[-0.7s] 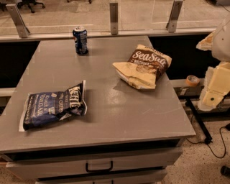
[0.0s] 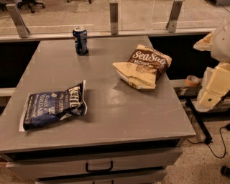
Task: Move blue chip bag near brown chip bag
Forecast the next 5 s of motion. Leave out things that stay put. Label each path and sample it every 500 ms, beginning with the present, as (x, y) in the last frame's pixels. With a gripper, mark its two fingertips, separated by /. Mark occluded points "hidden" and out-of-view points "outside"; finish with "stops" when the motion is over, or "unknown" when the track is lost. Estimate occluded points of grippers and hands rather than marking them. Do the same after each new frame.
blue chip bag: (54, 107) (54, 107) (54, 107) (54, 107) (54, 107) (54, 107) (54, 107) (55, 105) (60, 102) (97, 95) (114, 91)
robot gripper: (197, 109)/(194, 47) (159, 118)/(159, 49) (121, 127)/(124, 50) (113, 124)/(121, 50) (88, 123)/(105, 56) (73, 128)/(92, 67) (65, 124)/(81, 81) (64, 115)/(74, 93) (71, 107)/(76, 96) (106, 98)/(110, 86) (123, 94)/(128, 82)

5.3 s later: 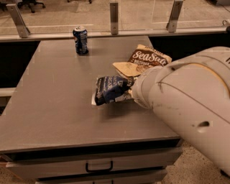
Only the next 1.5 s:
blue chip bag: (121, 90) (116, 95) (111, 100) (110, 102)
robot gripper: (130, 92)/(134, 80) (123, 96)/(133, 79) (119, 104)/(146, 69) (117, 109)/(157, 62)

